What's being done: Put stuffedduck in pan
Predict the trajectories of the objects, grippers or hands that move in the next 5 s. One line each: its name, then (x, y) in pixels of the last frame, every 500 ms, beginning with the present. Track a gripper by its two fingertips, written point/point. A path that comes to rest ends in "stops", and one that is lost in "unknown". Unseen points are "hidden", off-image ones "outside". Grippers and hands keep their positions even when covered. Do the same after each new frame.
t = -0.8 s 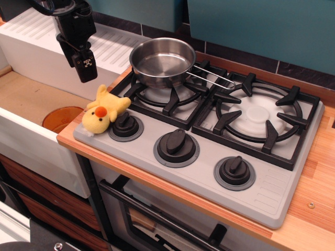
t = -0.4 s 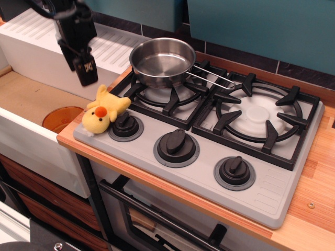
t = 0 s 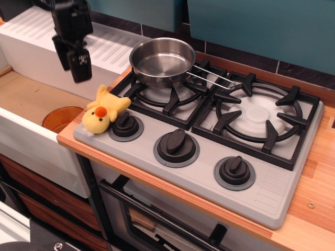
yellow stuffed duck: (104, 110) (104, 110) (104, 110) (104, 110) (103, 109) (100, 105) (98, 104) (101, 64) (122, 30) (146, 17) (163, 47)
black robot gripper: (83, 80)/(70, 68) (80, 73)/(65, 60) (76, 91)/(59, 78) (88, 109)/(69, 96) (97, 122)/(79, 109) (98, 126)/(86, 115) (94, 122)/(83, 112) (96, 81)/(84, 71) (117, 45)/(105, 36) (141, 31)/(128, 21) (148, 33)/(133, 24)

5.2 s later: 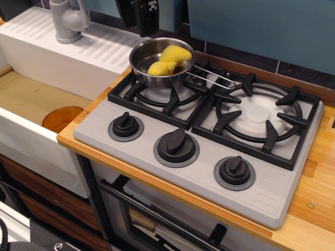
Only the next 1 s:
black robot gripper: (150, 34)/(133, 25) (141, 44)/(126, 33) (131, 47)/(115, 33)

